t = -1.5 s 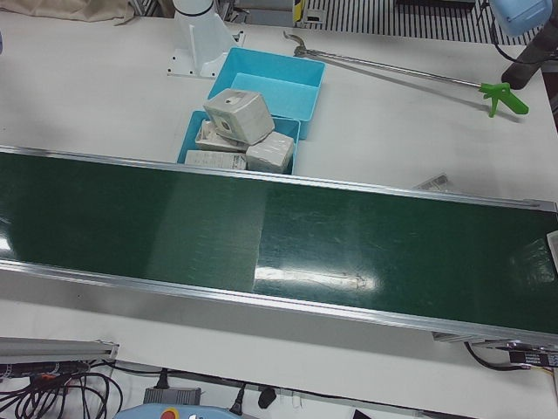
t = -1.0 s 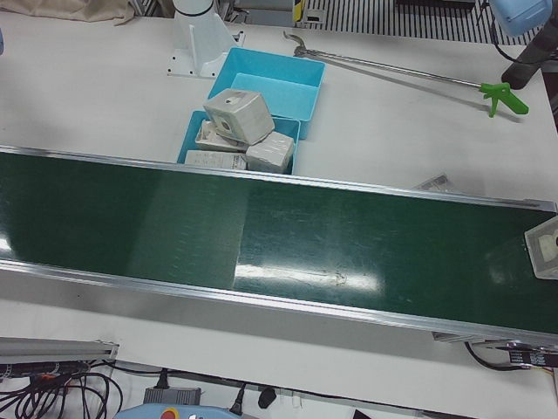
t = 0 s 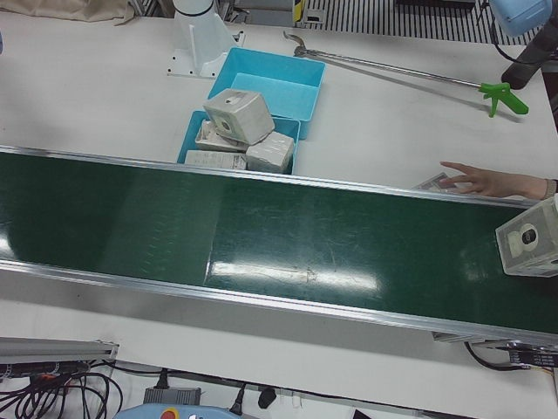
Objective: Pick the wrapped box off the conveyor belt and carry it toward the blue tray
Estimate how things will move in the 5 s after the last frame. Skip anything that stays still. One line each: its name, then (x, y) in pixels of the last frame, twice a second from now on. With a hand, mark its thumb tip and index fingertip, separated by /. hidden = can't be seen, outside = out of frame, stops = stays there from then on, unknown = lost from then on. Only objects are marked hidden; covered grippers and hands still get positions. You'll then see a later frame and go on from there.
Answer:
large wrapped white box: (548, 235) (534, 233) (520, 231) (504, 229) (487, 227) (469, 224) (449, 222) (432, 220) (418, 218) (401, 216) (383, 214)
green-handled grabber tool: (408, 72) (408, 72) (408, 72) (408, 72) (408, 72) (408, 72) (409, 72) (422, 77) (452, 92) (443, 119) (439, 144)
human hand: (452, 190)/(439, 181) outside outside outside outside outside outside (508, 91)/(490, 101) outside outside outside

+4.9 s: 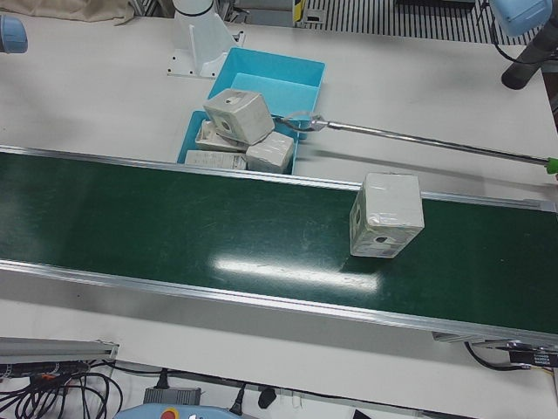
large wrapped white box: (386, 215) (366, 212) (346, 210) (327, 208) (310, 206) (290, 204) (273, 202) (257, 200) (239, 198) (221, 197) (207, 195)
blue plastic tray: (239, 151) (266, 154) (292, 157) (326, 161) (370, 167) (372, 167) (380, 161) (389, 154) (405, 151) (418, 152) (418, 152)
green-handled grabber tool: (435, 142) (465, 155) (496, 167) (523, 174) (544, 174) (545, 167) (545, 159) (545, 150) (548, 161) (534, 166) (486, 134)
wrapped box with camera picture: (239, 116) (269, 120) (299, 124) (335, 129) (380, 136) (380, 136) (387, 128) (396, 117) (420, 115) (444, 119) (444, 119)
flat white printed box: (215, 163) (242, 166) (268, 169) (302, 174) (347, 181) (347, 181) (356, 175) (367, 168) (381, 161) (391, 155) (391, 155)
small white carton: (222, 138) (249, 141) (276, 145) (309, 149) (350, 155) (350, 155) (358, 148) (367, 139) (388, 134) (406, 132) (406, 132)
small wrapped gray box: (270, 155) (299, 160) (328, 164) (364, 170) (411, 178) (412, 178) (419, 170) (428, 160) (441, 162) (452, 169) (452, 169)

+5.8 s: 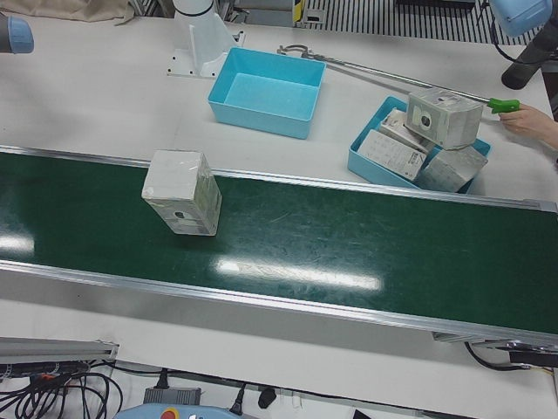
large wrapped white box: (182, 192) (165, 190) (148, 188) (133, 186) (118, 185) (104, 183) (96, 176) (96, 159) (96, 143) (115, 125) (168, 104)
blue plastic tray: (267, 92) (258, 115) (249, 137) (245, 147) (243, 153) stops
blue plastic tray: (418, 152) (418, 155) (418, 159) (420, 162) (421, 164) (421, 164) (431, 161) (459, 154) (486, 147) (502, 134) (498, 110)
green-handled grabber tool: (405, 80) (394, 92) (382, 104) (377, 118) (376, 125) (382, 97) (386, 79) stops
wrapped box with camera picture: (444, 119) (442, 122) (440, 126) (435, 130) (431, 133) (431, 133) (438, 137) (458, 151) (478, 164) (491, 173) (492, 177)
flat white printed box: (391, 155) (392, 160) (392, 166) (394, 171) (396, 176) (396, 176) (396, 176) hidden hidden hidden hidden
small white carton: (406, 132) (405, 137) (403, 141) (402, 145) (400, 148) (400, 148) (400, 148) hidden hidden hidden hidden
small wrapped gray box: (452, 169) (455, 172) (458, 174) (461, 176) (463, 177) (463, 177) (474, 178) (503, 179) (531, 181) (550, 181) (549, 179)
five-fingered robot hand: outside outside (13, 136)/(0, 201) (21, 132)/(8, 202) (31, 129)/(19, 203) (46, 132)/(36, 207) (57, 129)/(50, 199) (59, 117)/(59, 171) (61, 105)/(67, 142) (84, 93)/(93, 118) (144, 79)/(152, 101)
human hand: (514, 105)/(500, 114) (503, 113)/(489, 123) (492, 121)/(479, 131) (489, 126)/(479, 136) (489, 132)/(481, 140) (492, 146)/(483, 144) (493, 155)/(484, 146) outside outside outside (551, 120)/(541, 130)

